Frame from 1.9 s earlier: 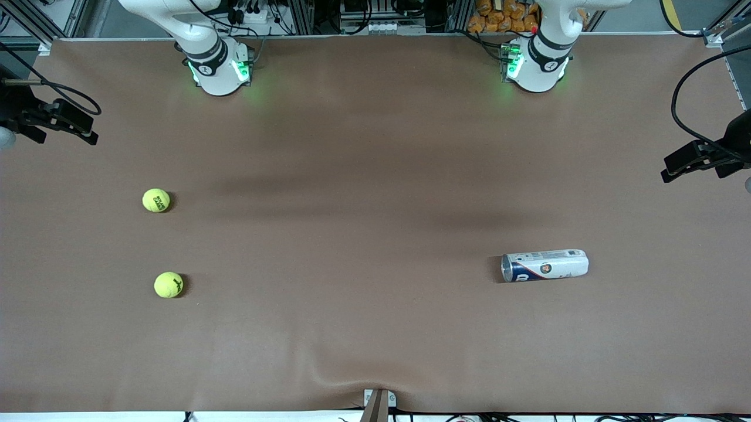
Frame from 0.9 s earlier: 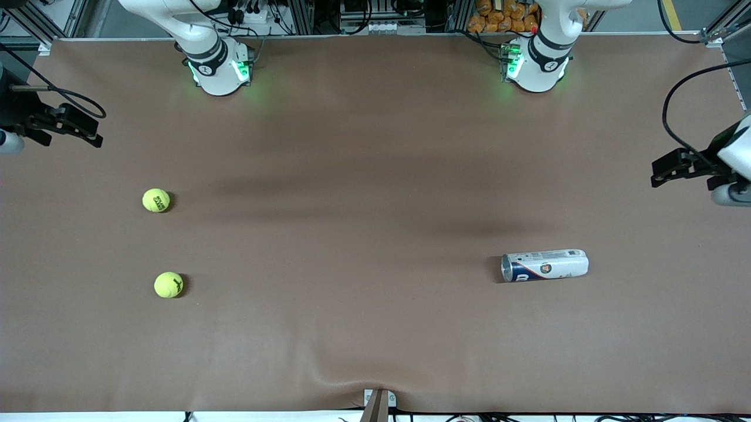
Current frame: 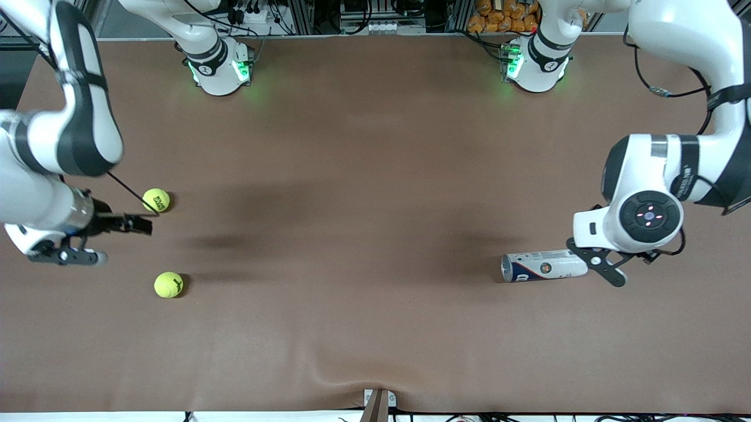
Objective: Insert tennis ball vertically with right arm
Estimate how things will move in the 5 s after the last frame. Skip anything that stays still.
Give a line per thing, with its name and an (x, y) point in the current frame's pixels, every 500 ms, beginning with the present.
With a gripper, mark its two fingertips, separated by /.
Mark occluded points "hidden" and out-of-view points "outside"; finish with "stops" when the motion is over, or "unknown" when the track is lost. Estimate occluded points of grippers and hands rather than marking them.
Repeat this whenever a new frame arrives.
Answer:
yellow tennis ball: (169, 285) (169, 285) (169, 285) (169, 285) (169, 285) (169, 285) (167, 285) (165, 285) (163, 286) (163, 277) (162, 264)
robot's left gripper: (601, 223)/(636, 249) (560, 227)/(588, 255) (538, 243)/(562, 268) (531, 251)/(553, 277) (520, 249)/(537, 277) (524, 250)/(542, 278) (523, 252)/(539, 280) (522, 253)/(538, 281) (524, 258)/(536, 279) stops
robot's right gripper: (110, 227)/(148, 229) (134, 265)/(168, 265) (138, 275)/(171, 271) (140, 287)/(173, 281) (145, 290)/(178, 283) (148, 290)/(180, 284) (154, 289)/(177, 285) (151, 288)/(174, 284) (150, 288)/(173, 285) (152, 281)/(176, 278) (153, 264)/(178, 262)

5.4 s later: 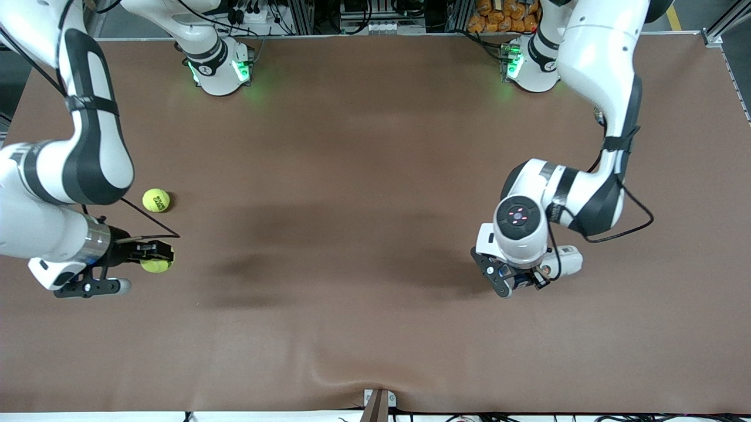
yellow tennis ball: (156, 257) (163, 250) (170, 243) (181, 241) (211, 238) (238, 231) (260, 239) (297, 262) (319, 285) (338, 288) (347, 287)
clear tennis ball can with white label: (536, 267) (517, 272) (498, 278) (462, 282) (410, 285) (383, 287) (371, 285) (366, 285) stops
robot's left gripper: (519, 259)/(534, 280) (501, 253)/(522, 272) (484, 262)/(508, 279) (443, 277)/(471, 290) (388, 280)/(416, 292) (361, 283)/(386, 294) (355, 283)/(380, 294) (350, 280)/(374, 292) stops
robot's right gripper: (145, 259)/(171, 257) (146, 247)/(172, 245) (166, 241)/(194, 239) (167, 247)/(196, 244) (194, 241)/(223, 241) (229, 226)/(257, 232) (242, 233)/(268, 242) (290, 256)/(309, 272) (308, 282)/(322, 300) (329, 281)/(344, 298) (345, 277)/(361, 292)

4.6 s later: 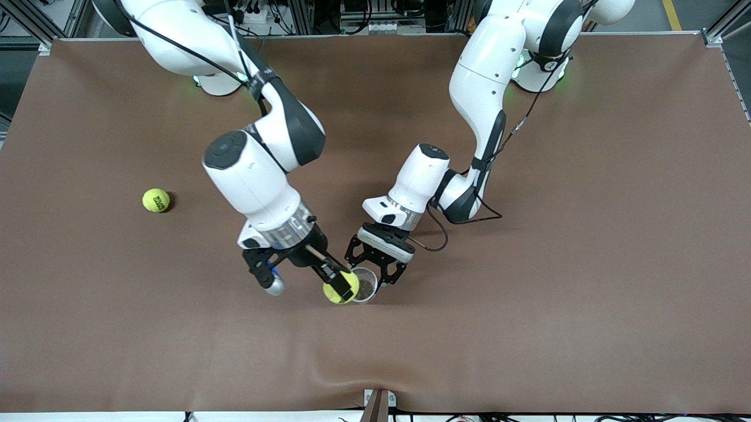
yellow tennis ball: (341, 287) (348, 286) (355, 286) (361, 285) (364, 286) stops
robot's right gripper: (333, 280)/(348, 297) (346, 276)/(362, 292) (347, 277)/(362, 293) (343, 275)/(365, 297) (351, 283)/(364, 297) (357, 292)/(364, 302) (362, 291)/(369, 300) (353, 281)/(361, 292) (240, 243)/(260, 253) (159, 225)/(195, 225) (116, 217)/(149, 208)

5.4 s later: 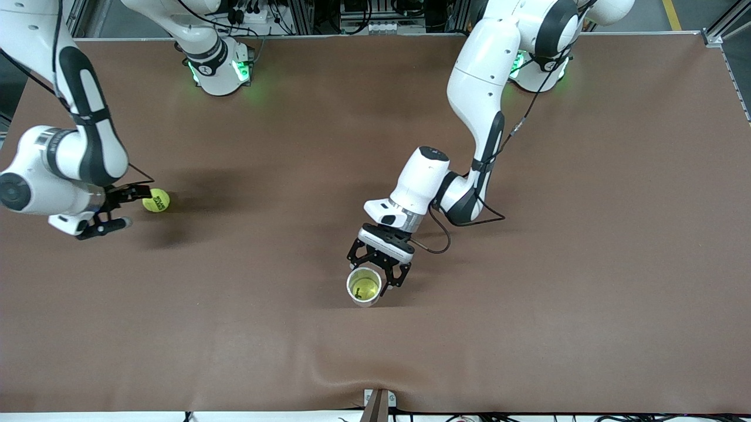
yellow tennis ball: (156, 200) (158, 206) (159, 212) (164, 218) (218, 230) (273, 242) (315, 273) (343, 287) (357, 283) stops
robot's right gripper: (118, 203)/(148, 194) (138, 200)/(165, 191) (149, 201)/(168, 196) (154, 219)/(174, 214) (218, 231)/(239, 236) (268, 235)/(287, 248) (316, 267)/(330, 285) (344, 284)/(357, 302) (352, 277)/(367, 292) stops

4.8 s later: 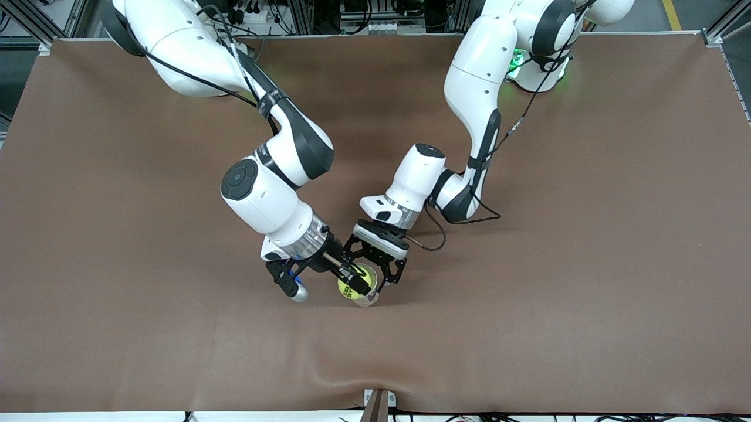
robot's left gripper: (346, 274)/(376, 291) (346, 274)/(376, 291) (346, 274)/(376, 291) (345, 274)/(376, 291) (346, 275)/(377, 292) (345, 276)/(378, 293) (339, 274)/(372, 292) (335, 265)/(372, 284) (415, 259)/(462, 271) (550, 250)/(596, 248) (626, 208)/(669, 199)
robot's right gripper: (351, 277)/(367, 292) (350, 271)/(366, 285) (346, 266)/(368, 287) (342, 268)/(365, 290) (289, 253)/(317, 275) (202, 199)/(241, 208) (111, 168)/(155, 166) (75, 153)/(121, 148) (64, 158)/(111, 153) (58, 166)/(103, 160) (46, 150)/(94, 142)

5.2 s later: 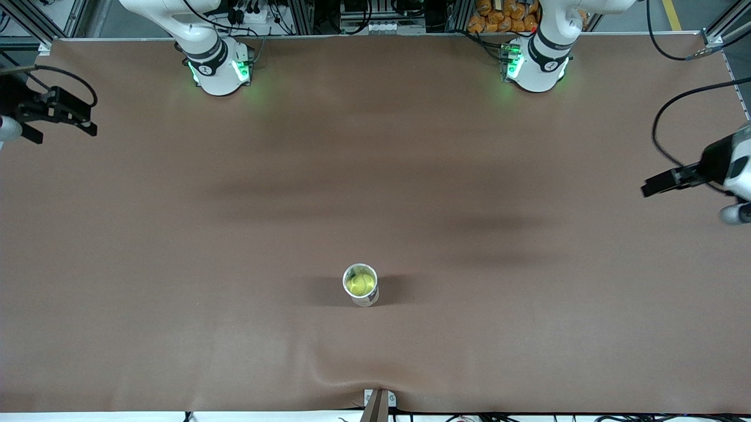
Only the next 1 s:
robot's left gripper: (646, 192)/(689, 182) (669, 173)/(714, 164) (656, 151)/(702, 144)

